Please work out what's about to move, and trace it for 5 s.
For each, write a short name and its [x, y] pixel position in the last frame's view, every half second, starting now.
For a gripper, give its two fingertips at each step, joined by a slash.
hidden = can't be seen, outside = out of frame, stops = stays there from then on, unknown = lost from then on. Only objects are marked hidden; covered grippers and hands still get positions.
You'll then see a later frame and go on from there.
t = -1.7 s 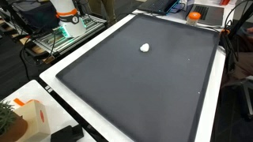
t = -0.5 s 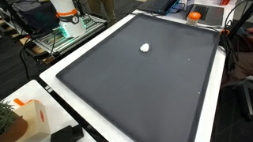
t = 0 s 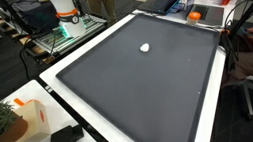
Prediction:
gripper: outside outside outside [121, 3]/outside [121, 11]/[133, 7] [122, 10]/[134, 7] [132, 10]/[147, 6] [138, 11]/[154, 8] [142, 13]/[158, 10] [149, 19]/[162, 16] [153, 28]/[162, 24]

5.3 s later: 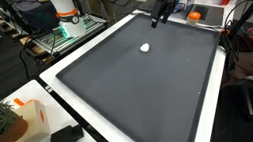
gripper: [154, 27]/[163, 24] [152, 30]/[159, 25] [148, 32]/[155, 26] [149, 35]/[157, 29] [149, 40]/[157, 36] [148, 43]/[156, 39] [147, 45]/[156, 40] [145, 47]/[153, 42] [144, 45]/[152, 41] [148, 43]/[156, 38] [156, 50]/[165, 42]

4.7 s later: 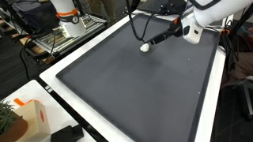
gripper: [151, 44]/[160, 38] [159, 55]/[167, 46] [160, 55]/[169, 47] [160, 54]/[169, 46] [151, 48]/[160, 40] [143, 47]/[152, 39] [147, 49]/[155, 40] [144, 47]/[153, 38] [140, 43]/[150, 35] stops

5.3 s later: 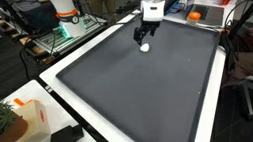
gripper: [140, 44]/[151, 36] [137, 42]/[148, 33] [137, 38]/[149, 29] [143, 38]/[155, 29] [141, 44]/[152, 34] [140, 44]/[151, 35] [136, 46]/[148, 37] [134, 44]/[144, 36] [136, 41]/[145, 33] [138, 39]/[147, 31] [139, 39]/[148, 32]

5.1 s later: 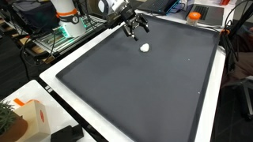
gripper: [139, 40]/[148, 32] [139, 42]/[149, 34] [139, 43]/[148, 35] [139, 43]/[149, 35] [138, 41]/[148, 33] [136, 37]/[144, 30] [128, 45]/[133, 37] [140, 19]/[143, 11] [137, 23]/[141, 16] [129, 20]/[134, 17] [131, 18]/[136, 16]

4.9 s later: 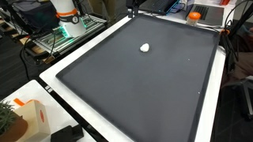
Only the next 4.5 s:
gripper: [131, 18]/[136, 16] [133, 17]/[137, 15] [137, 22]/[144, 20] [141, 34]/[148, 33] [144, 44]/[150, 44] [145, 48]/[149, 47] [147, 47]/[148, 47] [146, 47]/[148, 47] [145, 45]/[151, 44] [150, 41]/[157, 37]

